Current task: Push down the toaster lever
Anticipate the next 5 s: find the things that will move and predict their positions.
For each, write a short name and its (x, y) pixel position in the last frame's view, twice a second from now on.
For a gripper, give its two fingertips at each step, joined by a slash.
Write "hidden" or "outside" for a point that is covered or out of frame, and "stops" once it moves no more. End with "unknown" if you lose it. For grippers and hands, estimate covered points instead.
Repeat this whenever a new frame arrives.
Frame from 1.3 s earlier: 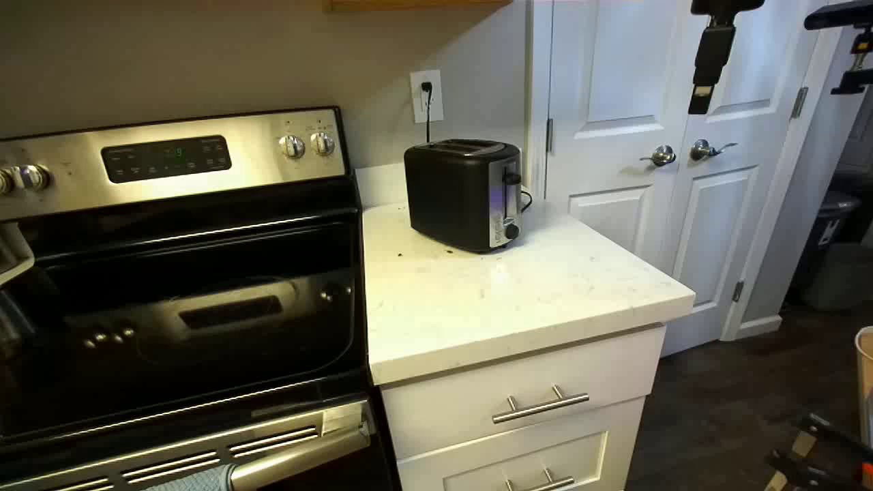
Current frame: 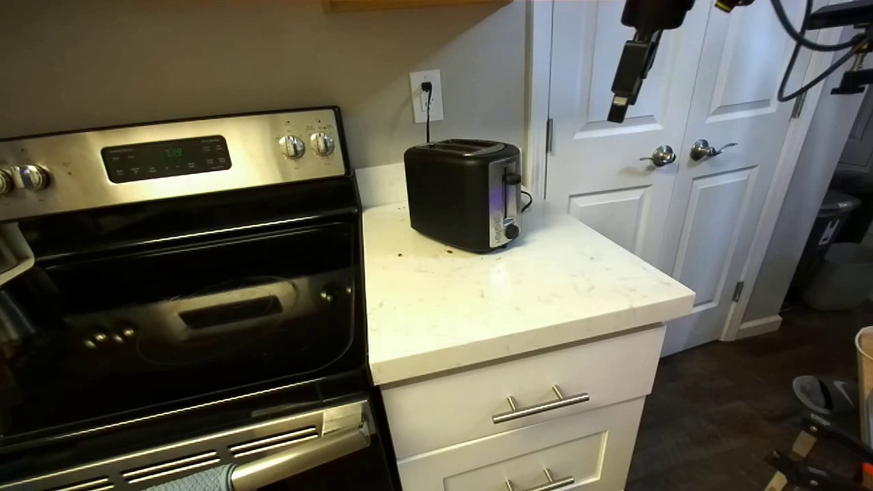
black toaster lever: (513, 177) (513, 177) (513, 177) (513, 177) (513, 177) (513, 177) (512, 181) (511, 188) (511, 196) (513, 202) (514, 207)
black robot gripper: (615, 121)/(618, 119) (583, 132)/(586, 129) (551, 142)/(555, 139) (524, 152)/(528, 149) (518, 162)/(522, 160) (513, 170)/(517, 168) (509, 178)/(513, 175) (507, 185)/(511, 182) (507, 193)/(511, 190) (509, 199)/(513, 197) (511, 205)/(515, 202)

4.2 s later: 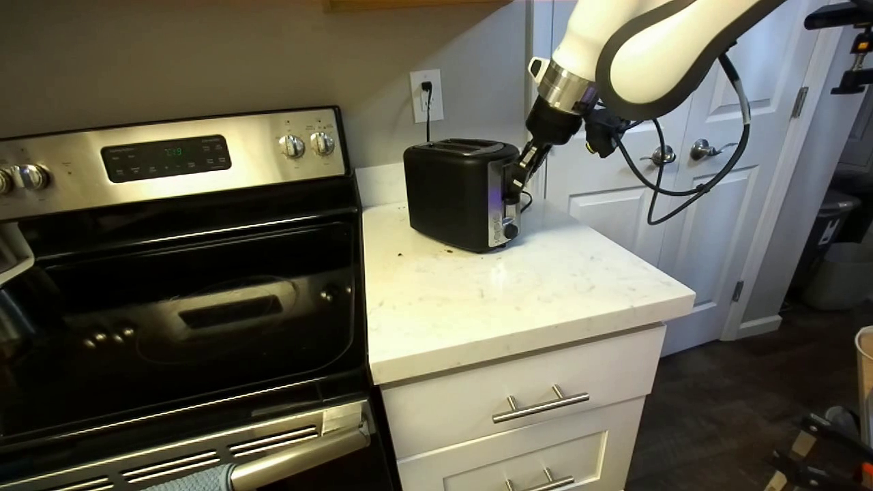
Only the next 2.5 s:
black robot gripper: (507, 196)/(511, 194) (510, 202)/(514, 199) (512, 207)/(516, 204) (513, 208)/(517, 205) (523, 201)/(528, 198) (551, 191)/(557, 188)

